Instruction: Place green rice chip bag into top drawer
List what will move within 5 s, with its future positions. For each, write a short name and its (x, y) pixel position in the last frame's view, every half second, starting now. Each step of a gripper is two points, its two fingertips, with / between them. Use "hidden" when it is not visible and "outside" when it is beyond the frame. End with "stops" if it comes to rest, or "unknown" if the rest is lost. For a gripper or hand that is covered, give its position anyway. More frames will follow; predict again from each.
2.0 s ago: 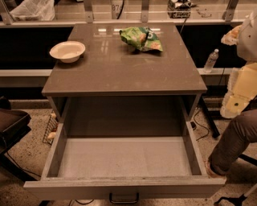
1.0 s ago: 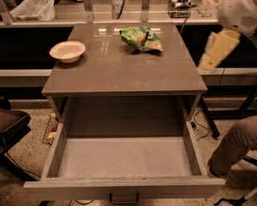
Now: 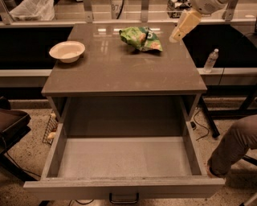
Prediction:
green rice chip bag: (141, 39) (141, 39) (141, 39) (141, 39) (141, 39) (141, 42) (140, 42) (140, 41) (139, 39) (149, 27) (166, 14)
robot gripper: (172, 40)/(177, 0) (158, 44)/(166, 0) (146, 47)/(156, 2) (139, 50)/(148, 7) (133, 54)/(142, 17) (132, 51)/(136, 29) (131, 47)/(133, 35) (130, 45)/(133, 33) (131, 40)/(134, 29) (141, 27)/(144, 16) (157, 14)/(160, 2)

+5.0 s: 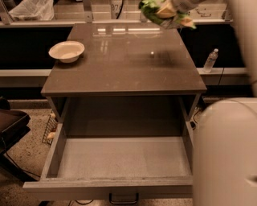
green rice chip bag: (166, 14) (180, 21) (194, 28) (196, 47) (181, 66) (174, 73) (179, 80) (180, 113) (175, 141) (161, 136) (154, 133)
robot gripper: (157, 14)/(160, 2) (171, 19)/(175, 6) (184, 23)/(190, 11) (187, 41)/(193, 29) (173, 63)/(177, 50) (167, 72)/(171, 57) (172, 80)/(175, 64) (172, 114)/(174, 96) (167, 143)/(169, 126) (155, 138)/(155, 123) (149, 136)/(148, 121)

